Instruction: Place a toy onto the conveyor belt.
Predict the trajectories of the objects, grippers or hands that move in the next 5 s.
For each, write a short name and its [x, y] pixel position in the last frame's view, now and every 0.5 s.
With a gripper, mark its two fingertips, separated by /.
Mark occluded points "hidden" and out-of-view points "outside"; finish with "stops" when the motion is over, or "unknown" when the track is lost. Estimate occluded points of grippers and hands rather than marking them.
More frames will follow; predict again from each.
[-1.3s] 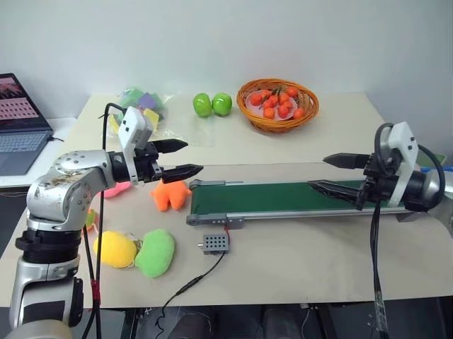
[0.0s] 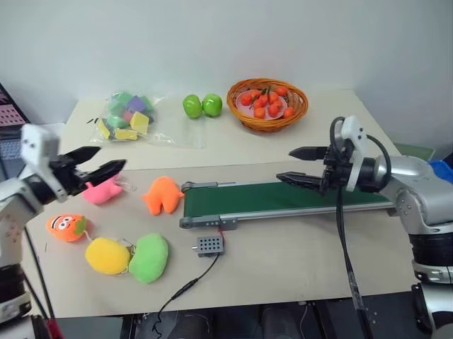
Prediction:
orange plush toy with cartoon face: [67, 227] [69, 226] [65, 228] [63, 230] [15, 216] [107, 158] [185, 165] [207, 188] [211, 196] [246, 194] [288, 192]
left gripper: [101, 148]/[127, 160] [16, 190]/[49, 194] [36, 210]/[68, 211] [59, 220]/[75, 219] [13, 210]/[21, 209] [108, 149]/[118, 155] [188, 154]/[198, 165] [212, 179]/[219, 191] [216, 178]/[220, 204] [199, 157]/[206, 185] [189, 145]/[199, 172]
right gripper: [288, 153]/[276, 176] [275, 156]/[264, 177] [266, 145]/[258, 174] [270, 139]/[261, 170] [275, 138]/[265, 167] [275, 140]/[264, 170] [285, 140]/[271, 170] [289, 140]/[272, 171] [290, 141]/[273, 171] [297, 145]/[281, 175] [300, 147]/[285, 176]

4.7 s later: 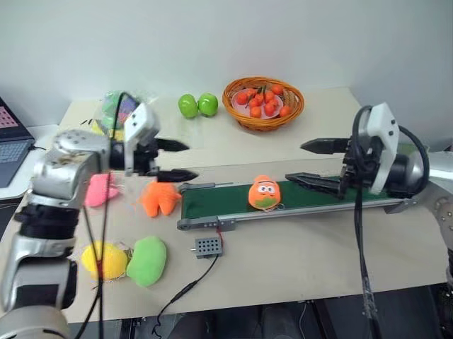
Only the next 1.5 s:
orange plush toy with cartoon face: [264, 194] [304, 190] [344, 187] [384, 184]
left gripper: [190, 148]/[199, 175] [188, 143]/[199, 170] [186, 139]/[200, 166] [187, 133]/[202, 160]

